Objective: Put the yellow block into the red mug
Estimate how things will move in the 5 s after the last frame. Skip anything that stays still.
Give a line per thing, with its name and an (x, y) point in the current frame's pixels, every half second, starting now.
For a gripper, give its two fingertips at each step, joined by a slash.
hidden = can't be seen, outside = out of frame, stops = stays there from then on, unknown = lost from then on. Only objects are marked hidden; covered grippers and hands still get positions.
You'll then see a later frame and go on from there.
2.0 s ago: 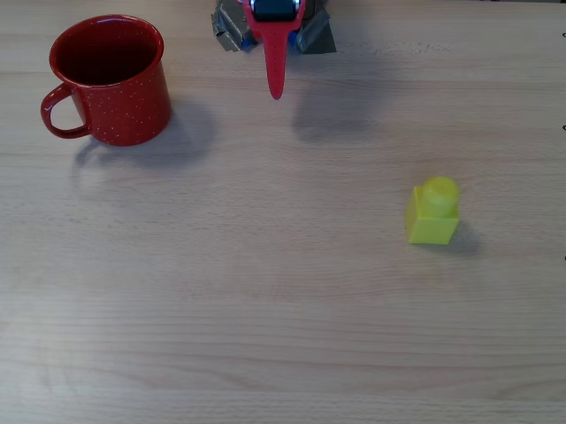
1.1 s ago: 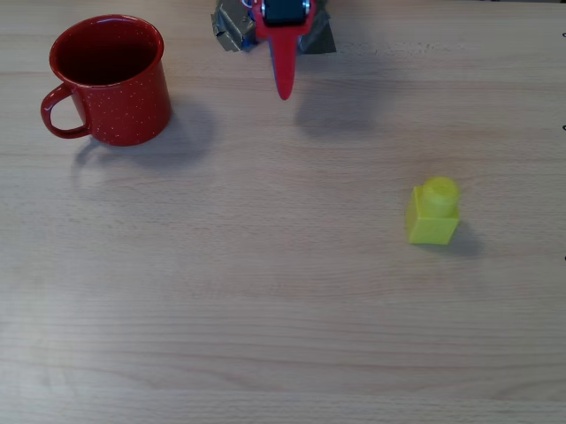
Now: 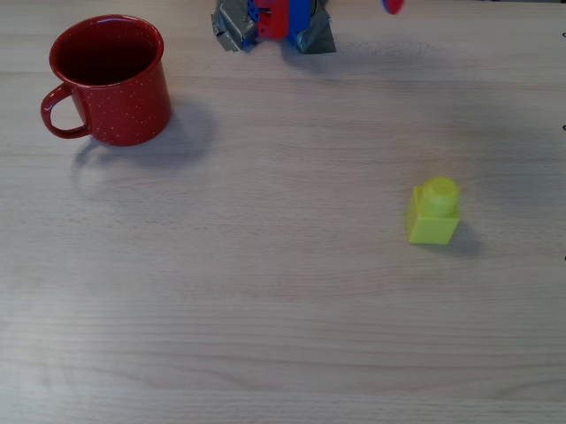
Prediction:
yellow block: (433, 211) (433, 211) (433, 211) (433, 211) (433, 211) (433, 210) (431, 206) (422, 195) (423, 120) (347, 47) (211, 21)
red and blue gripper: (394, 12)/(389, 11) (424, 92)/(419, 87) (442, 150)/(427, 117) (459, 209)/(435, 147) (463, 245)/(435, 172) (456, 253)/(429, 186) (436, 242)/(421, 191) (421, 229)/(411, 185) (428, 157)/(410, 117) (348, 89)/(337, 52) (203, 57)/(212, 25)

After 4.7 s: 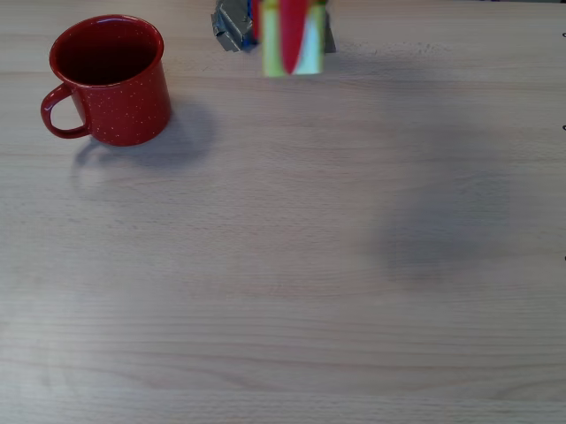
yellow block: (294, 29) (156, 16) (78, 7) (98, 23) (109, 42) (111, 56) (112, 70) (114, 85) stops
red and blue gripper: (290, 72)/(287, 37) (145, 46)/(162, 17) (62, 27)/(92, 3) (84, 49)/(113, 22) (97, 71)/(124, 40) (101, 66)/(123, 41) (105, 51)/(120, 36) (110, 37)/(117, 32) (166, 44)/(171, 41) (223, 51)/(226, 50) (260, 59)/(261, 59)

